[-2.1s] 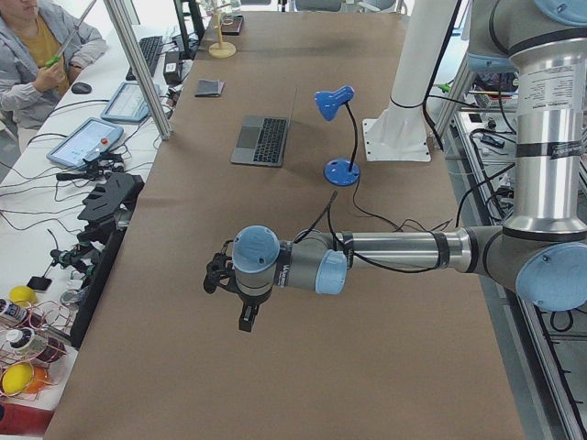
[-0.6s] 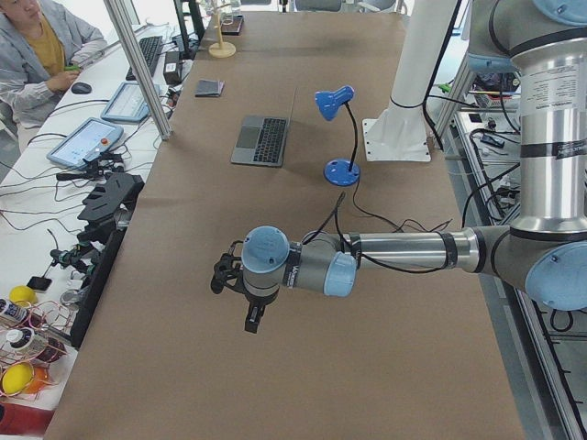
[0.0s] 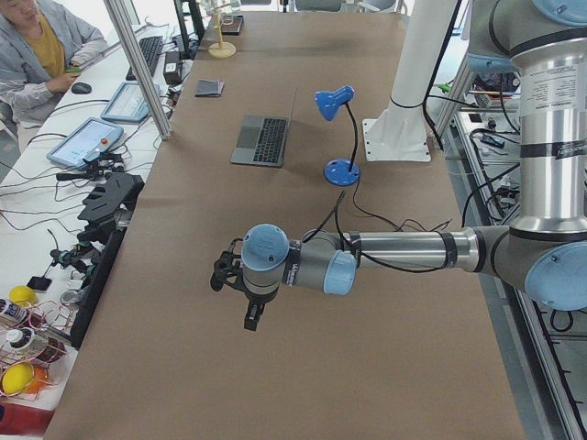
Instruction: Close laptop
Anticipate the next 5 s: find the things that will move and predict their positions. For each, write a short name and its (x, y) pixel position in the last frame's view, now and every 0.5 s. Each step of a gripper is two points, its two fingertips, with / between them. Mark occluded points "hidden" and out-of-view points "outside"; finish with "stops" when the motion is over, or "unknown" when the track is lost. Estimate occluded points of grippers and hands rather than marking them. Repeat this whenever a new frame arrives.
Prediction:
robot's left gripper: (254, 321)/(265, 289) (255, 319)/(266, 286) (257, 311)/(267, 279) (263, 255)/(267, 227) (274, 189)/(274, 175) (290, 151)/(290, 151) (305, 140)/(305, 140) (304, 129)/(304, 129) (298, 127)/(298, 127) (292, 126)/(292, 126) (283, 129)/(283, 129)
robot's right gripper: (284, 10)/(281, 3) (285, 10)/(281, 3) (284, 10)/(281, 4) (284, 22)/(283, 16) (299, 47)/(300, 43) (315, 70)/(315, 70) (317, 78)/(317, 78) (309, 77)/(309, 77) (305, 80)/(305, 80) (301, 87)/(301, 87) (291, 87)/(291, 87)

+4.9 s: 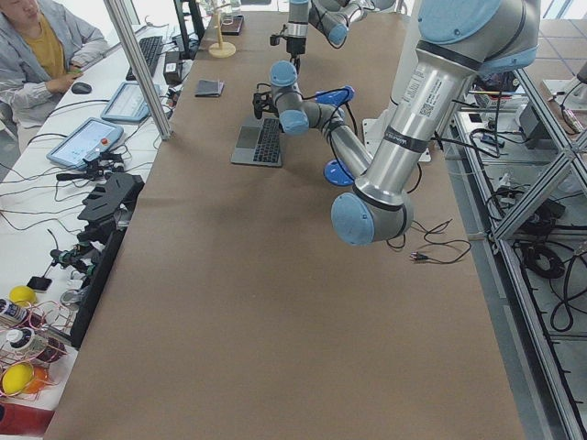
robot's left gripper: (284, 129)/(284, 129) (273, 128)/(273, 128) (260, 131)/(260, 131) (242, 143)/(242, 143) (237, 149)/(237, 149) (235, 153)/(235, 153) (232, 148)/(232, 147) (221, 166)/(226, 147) (221, 232)/(234, 210) (236, 301)/(250, 273) (250, 312)/(261, 281)
robot's right gripper: (292, 87)/(292, 87) (277, 88)/(277, 88) (262, 93)/(262, 93) (249, 104)/(249, 104) (242, 114)/(242, 114) (244, 119)/(244, 119) (243, 115)/(243, 115) (235, 76)/(239, 73) (257, 36)/(260, 32) (276, 15)/(275, 9) (277, 7)/outside

